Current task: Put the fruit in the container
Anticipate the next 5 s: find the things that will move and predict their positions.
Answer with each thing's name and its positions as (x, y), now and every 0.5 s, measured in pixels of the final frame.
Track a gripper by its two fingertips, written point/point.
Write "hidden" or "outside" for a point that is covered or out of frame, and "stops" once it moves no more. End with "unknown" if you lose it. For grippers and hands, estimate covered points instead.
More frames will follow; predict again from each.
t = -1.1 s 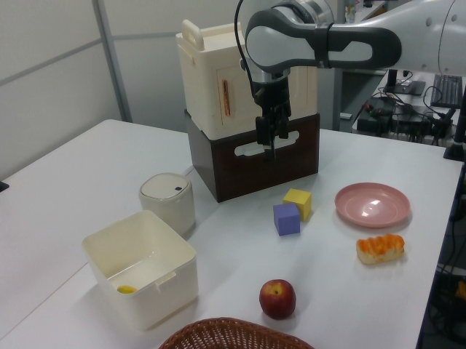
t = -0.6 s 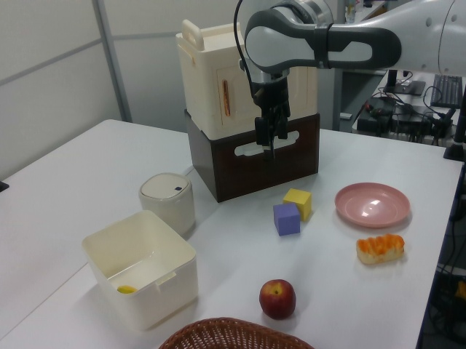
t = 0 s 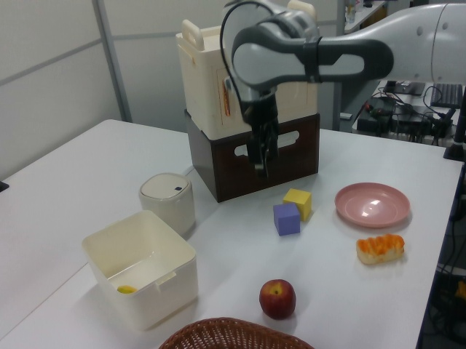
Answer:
red apple: (277, 299) (277, 299) (277, 299) (278, 301) (273, 296) (260, 281) (243, 288) (220, 305) (172, 280) (157, 264) (134, 261)
yellow banana: (133, 296) (133, 296) (133, 296) (133, 296) (133, 296) (133, 296) (133, 296) (133, 296) (132, 295) (128, 283) (127, 286)
gripper: (275, 154)/(264, 173) (265, 203)/(258, 226) (265, 249)/(257, 277) (274, 279)/(267, 308) (281, 288)/(278, 314) (263, 265)/(260, 290) (245, 268)/(238, 298) (226, 289)/(217, 320) (183, 264)/(158, 287) (171, 218)/(141, 232) (201, 177)/(168, 189)

